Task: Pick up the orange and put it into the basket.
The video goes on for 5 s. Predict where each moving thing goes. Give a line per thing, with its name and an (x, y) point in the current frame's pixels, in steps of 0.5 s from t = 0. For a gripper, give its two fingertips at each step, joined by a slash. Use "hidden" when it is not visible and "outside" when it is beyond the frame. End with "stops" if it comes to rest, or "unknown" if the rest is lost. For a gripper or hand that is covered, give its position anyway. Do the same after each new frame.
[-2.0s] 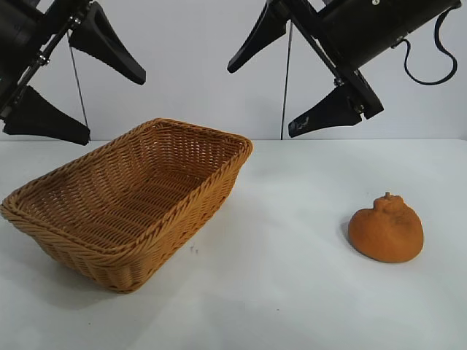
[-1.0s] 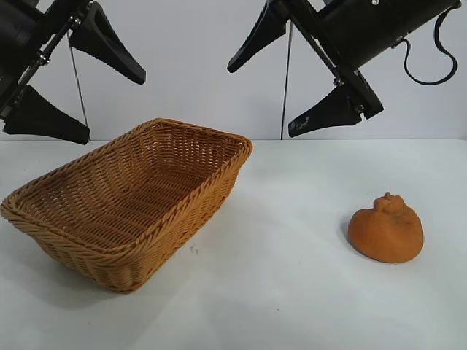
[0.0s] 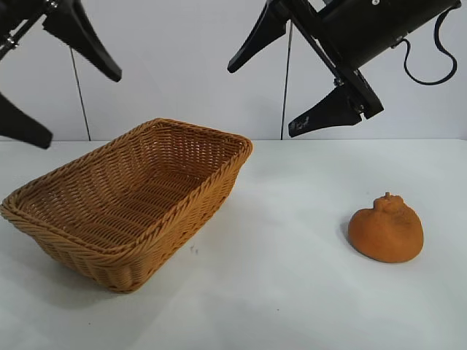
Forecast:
brown wicker basket: (128, 202) (128, 202) (128, 202) (129, 202) (135, 202) (149, 188) (158, 167) (166, 196) (176, 220) stops
robot's left gripper: (65, 139)/(109, 100) (5, 205)/(67, 165) (25, 238)/(76, 198) (42, 283)/(89, 246) (64, 266)/(71, 261) (68, 217)/(74, 213) (58, 191)/(65, 187) (70, 201)/(77, 200) (85, 225)/(91, 223) (69, 218)/(111, 207) (36, 128)/(84, 125)

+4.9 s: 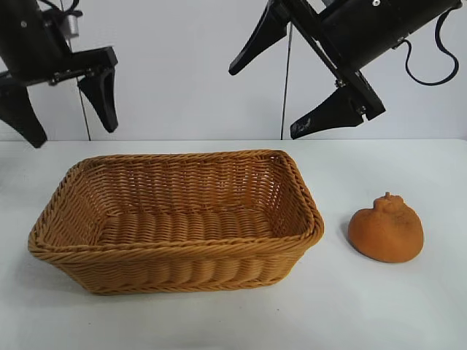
robot's left gripper: (58, 146)/(104, 138) outside/(5, 118) outside outside stops
robot's right gripper: (242, 93)/(280, 131) (242, 93)/(280, 131) (242, 95)/(280, 133) (242, 96)/(280, 134) (241, 98)/(280, 137) (247, 110)/(287, 147) (297, 133)/(341, 163) (392, 178)/(447, 189) (385, 180)/(437, 188) (371, 230)/(420, 237) (392, 233)/(401, 235)

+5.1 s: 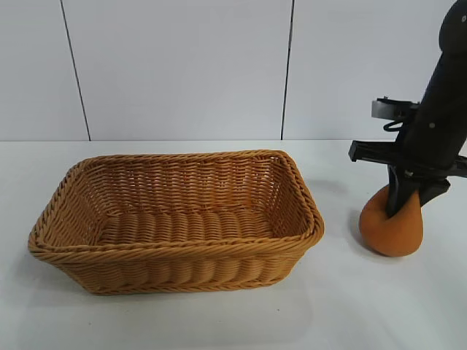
orange with a knobby top: (392, 221) (403, 140) (319, 116) (206, 160) (185, 214) (184, 219) stops
robot's right gripper: (395, 227)/(398, 228) (406, 145)/(409, 146) (320, 113)/(323, 114) (201, 146)/(204, 146) (188, 223)/(192, 224) (145, 165)/(194, 170) (219, 113)/(265, 111) (358, 95)/(403, 96) (418, 113)/(466, 115) outside outside

